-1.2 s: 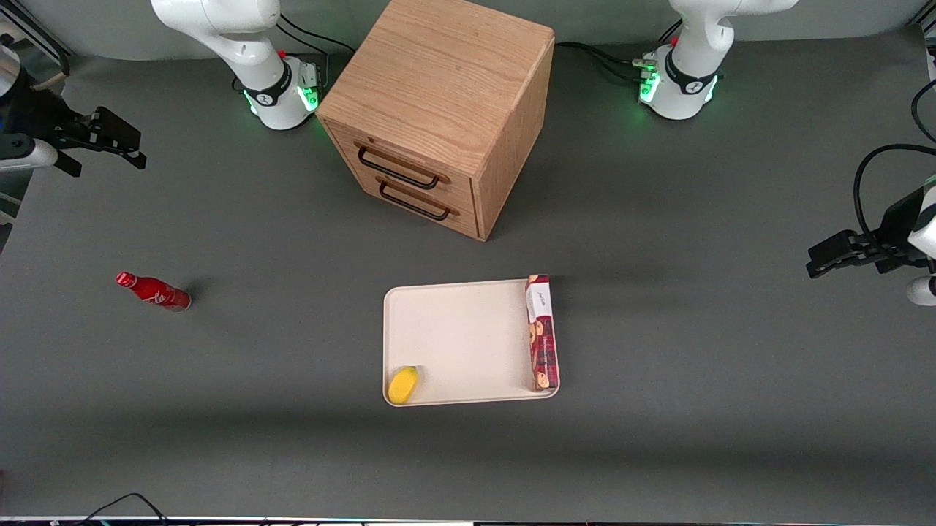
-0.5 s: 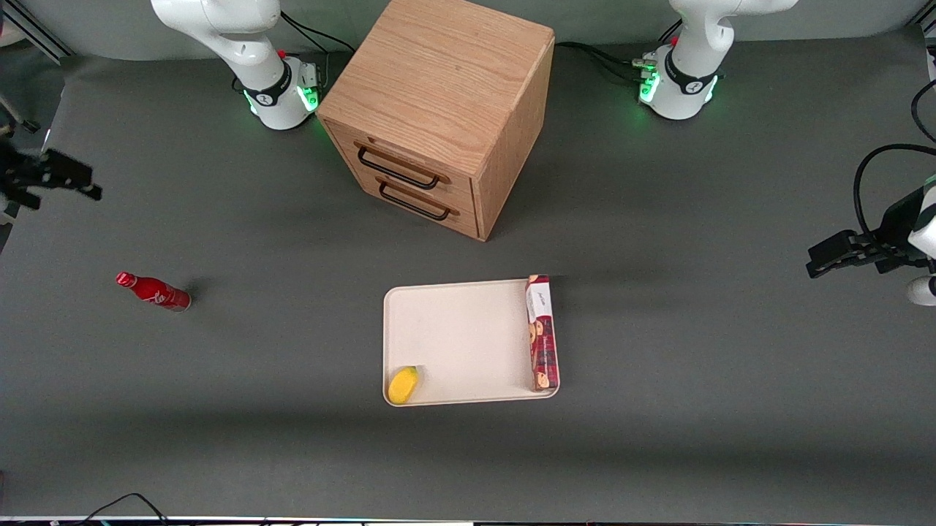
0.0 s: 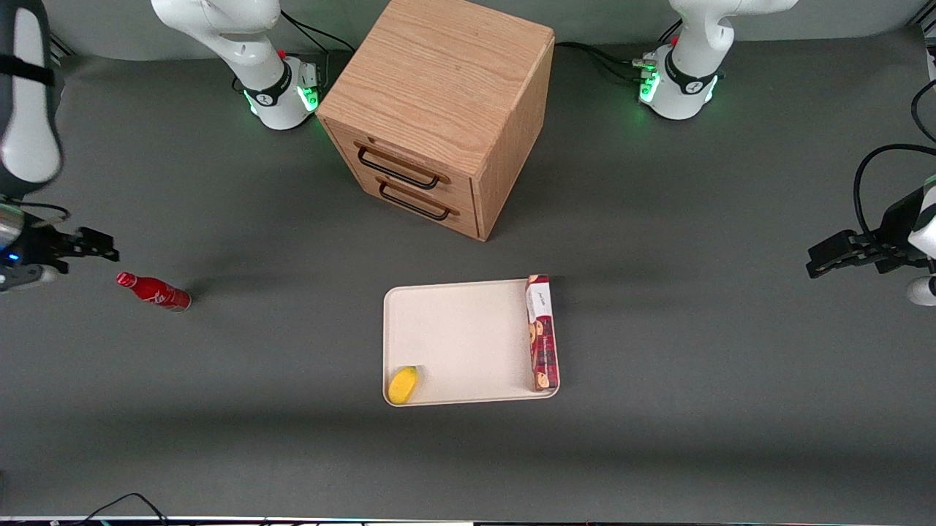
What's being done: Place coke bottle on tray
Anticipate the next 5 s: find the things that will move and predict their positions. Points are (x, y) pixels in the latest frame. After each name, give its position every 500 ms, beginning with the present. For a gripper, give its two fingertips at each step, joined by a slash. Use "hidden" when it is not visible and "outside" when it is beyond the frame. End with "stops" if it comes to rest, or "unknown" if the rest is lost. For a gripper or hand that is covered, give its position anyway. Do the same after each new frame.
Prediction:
red coke bottle: (156, 292) (156, 292) (155, 293) (140, 290) (116, 271) (185, 254) (274, 280) (362, 307) (402, 319) stops
gripper: (71, 269)/(118, 258) (115, 283)/(155, 274) (128, 280)/(142, 276) (120, 280)/(134, 276) (52, 256)/(70, 249) (206, 214)/(224, 211) (354, 264)/(370, 267) (384, 300)/(398, 304) (383, 303)/(408, 312) (294, 242)/(348, 253) (95, 182)/(158, 185)

